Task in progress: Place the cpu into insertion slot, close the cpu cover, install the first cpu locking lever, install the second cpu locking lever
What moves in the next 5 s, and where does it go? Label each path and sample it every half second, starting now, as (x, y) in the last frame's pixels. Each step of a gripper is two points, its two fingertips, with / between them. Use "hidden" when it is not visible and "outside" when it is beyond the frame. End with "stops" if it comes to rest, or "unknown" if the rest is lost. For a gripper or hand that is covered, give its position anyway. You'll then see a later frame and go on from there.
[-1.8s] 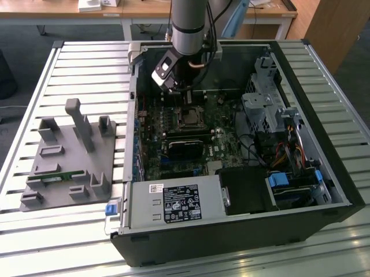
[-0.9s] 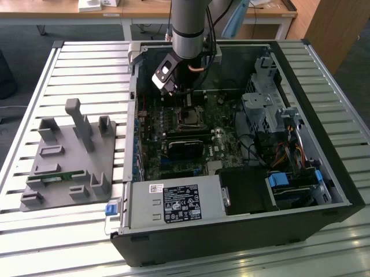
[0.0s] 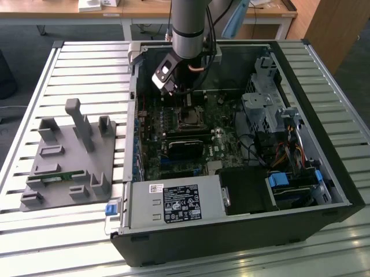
black robot gripper: (184, 117)/(184, 115) (186, 117)/(186, 115) (187, 116)/(187, 114) (189, 115)/(189, 113) (190, 115)/(190, 113) (191, 115)/(191, 113) (192, 114)/(192, 112) (192, 113)/(192, 111) (192, 110)/(192, 108) (192, 106)/(192, 104) (193, 102)/(193, 100)

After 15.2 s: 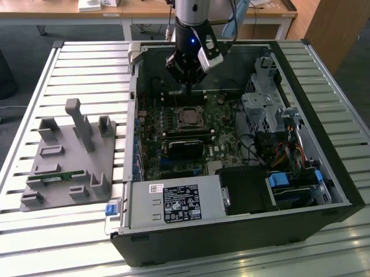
black robot gripper: (190, 96)/(187, 96) (186, 96)/(184, 96) (182, 96)/(180, 96) (179, 97)/(177, 97) (176, 98)/(173, 98) (173, 97)/(171, 97) (172, 96)/(170, 96) stops

